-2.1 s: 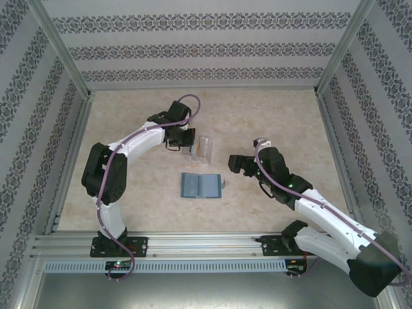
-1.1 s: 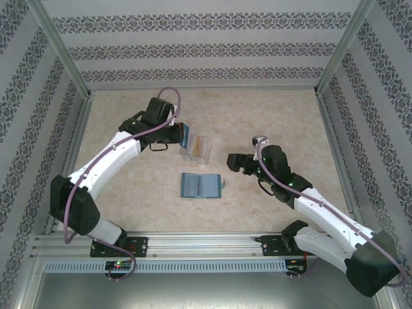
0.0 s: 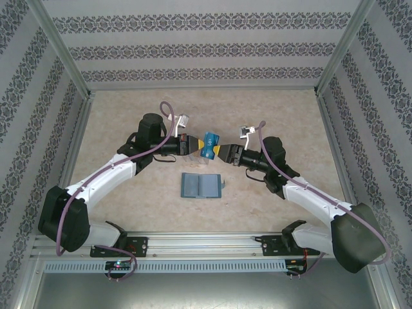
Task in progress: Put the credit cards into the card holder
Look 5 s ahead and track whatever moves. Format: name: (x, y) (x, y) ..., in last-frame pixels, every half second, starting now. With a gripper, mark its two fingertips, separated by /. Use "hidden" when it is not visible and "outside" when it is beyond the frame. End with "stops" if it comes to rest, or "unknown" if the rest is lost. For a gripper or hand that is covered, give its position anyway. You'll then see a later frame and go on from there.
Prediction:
blue credit card: (210, 145) (210, 146) (210, 146) (208, 164) (205, 183) (203, 186) (202, 186) (200, 184) (196, 185) (190, 186) (186, 186)
teal card holder wallet: (201, 185) (201, 185) (201, 185) (201, 185) (201, 185) (201, 186) (200, 186) (199, 186) (197, 187) (194, 188) (192, 187)
robot's left gripper: (203, 145)/(204, 145) (204, 145)/(205, 145) (205, 145)/(205, 145) (184, 145)/(196, 146) (164, 174)/(183, 176) (161, 183)/(178, 187) (160, 184)/(177, 187) (161, 184)/(177, 187) (161, 185)/(178, 188) (165, 187)/(176, 189) (170, 190)/(178, 191)
robot's right gripper: (214, 148)/(218, 149) (214, 149)/(218, 149) (215, 149)/(216, 149) (214, 163)/(214, 163) (209, 189)/(209, 189) (209, 186)/(209, 186) (205, 186)/(205, 186) (202, 186)/(202, 186) (203, 184)/(203, 184) (193, 187)/(193, 187) (191, 187)/(191, 187)

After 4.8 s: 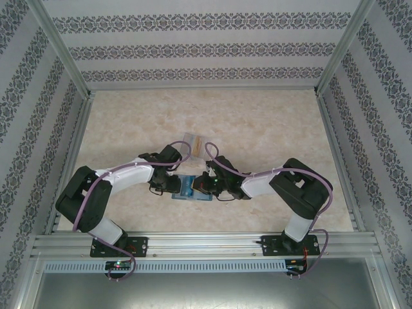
robot's right gripper: (193, 187)/(193, 187) (189, 187)/(191, 188) (190, 186)/(195, 188) (191, 186)/(196, 187) (187, 188)/(193, 188) (191, 187)/(198, 186) (189, 187)/(196, 186) stops

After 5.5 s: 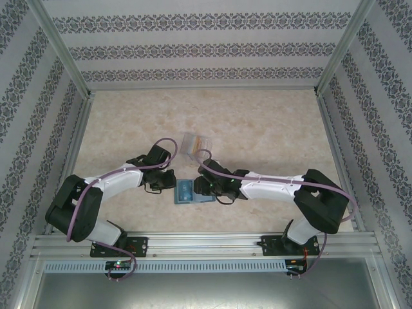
robot's left gripper: (172, 185)/(174, 184) (172, 185)/(174, 185) (173, 187)/(176, 186) (174, 187)/(177, 186) (175, 187)/(177, 187) (175, 187)/(177, 187) (169, 185)/(175, 183) (158, 171)/(173, 168) (180, 140)/(195, 138) (189, 141)/(203, 140) (190, 144)/(203, 143)
robot's right gripper: (197, 186)/(205, 187) (203, 192)/(211, 192) (204, 192)/(209, 193) (204, 192)/(206, 192) (197, 191)/(201, 191) (185, 188)/(191, 189) (180, 191)/(186, 191) (190, 174)/(202, 172) (231, 161)/(252, 162) (244, 163)/(265, 167) (244, 165)/(265, 168)

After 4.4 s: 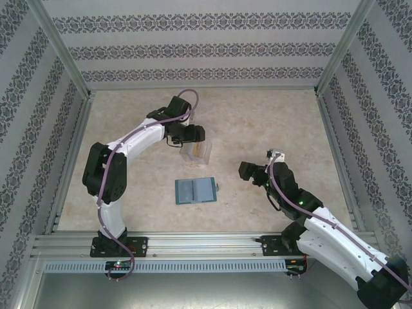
robot's left gripper: (188, 140)/(202, 139) (190, 144)/(203, 143) (188, 143)/(203, 142) (190, 144)/(203, 143) (190, 145)/(204, 144) (187, 146)/(202, 145) (192, 148)/(203, 147) (192, 147)/(202, 146) (194, 145)/(195, 145) (189, 141)/(190, 141) (183, 142)/(184, 142)
robot's right gripper: (244, 163)/(264, 166) (244, 165)/(265, 168) (244, 166)/(264, 169) (242, 167)/(263, 170) (242, 167)/(263, 170) (242, 167)/(262, 170) (242, 167)/(262, 170) (242, 167)/(262, 170) (241, 166)/(261, 170) (241, 166)/(263, 168) (217, 159)/(229, 158)

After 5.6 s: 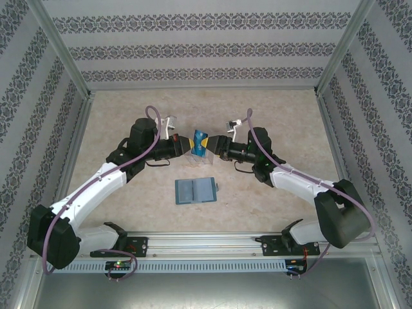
blue credit card: (200, 143) (202, 156) (204, 169) (203, 177) (200, 183) (197, 188) (193, 189) (190, 189) (187, 189) (190, 190) (192, 190)
robot's left gripper: (193, 144)/(194, 144) (193, 145)/(193, 145) (182, 149)/(194, 147) (164, 180)/(179, 178) (167, 190)/(178, 190) (166, 191)/(176, 191) stops
robot's right gripper: (202, 143)/(207, 147) (203, 143)/(203, 144) (208, 158)/(208, 158) (200, 189)/(200, 189) (201, 186)/(201, 186) (200, 188)/(200, 188) (197, 189)/(197, 189) (192, 188)/(192, 188) (188, 187)/(188, 188) (190, 188)/(195, 189) (191, 189)/(195, 189)

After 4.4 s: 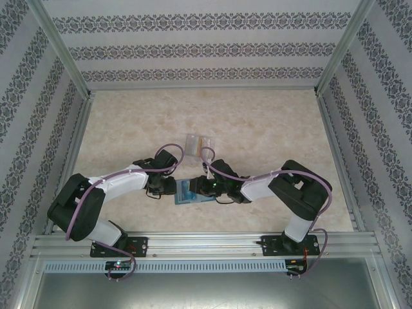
robot's left gripper: (166, 191)/(173, 191) (167, 191)/(173, 191) (169, 191)/(173, 191) (169, 191)/(174, 191) (170, 191)/(175, 191) (174, 190)/(177, 190) (175, 190)/(179, 190) (175, 192)/(183, 191) (174, 198)/(183, 197) stops
robot's right gripper: (189, 187)/(193, 189) (191, 188)/(196, 189) (193, 188)/(200, 188) (195, 189)/(202, 189) (194, 191)/(199, 190) (192, 193)/(195, 192) (193, 192)/(197, 191) (206, 187)/(216, 185) (214, 191)/(224, 188) (219, 187)/(223, 186) (214, 188)/(214, 188)

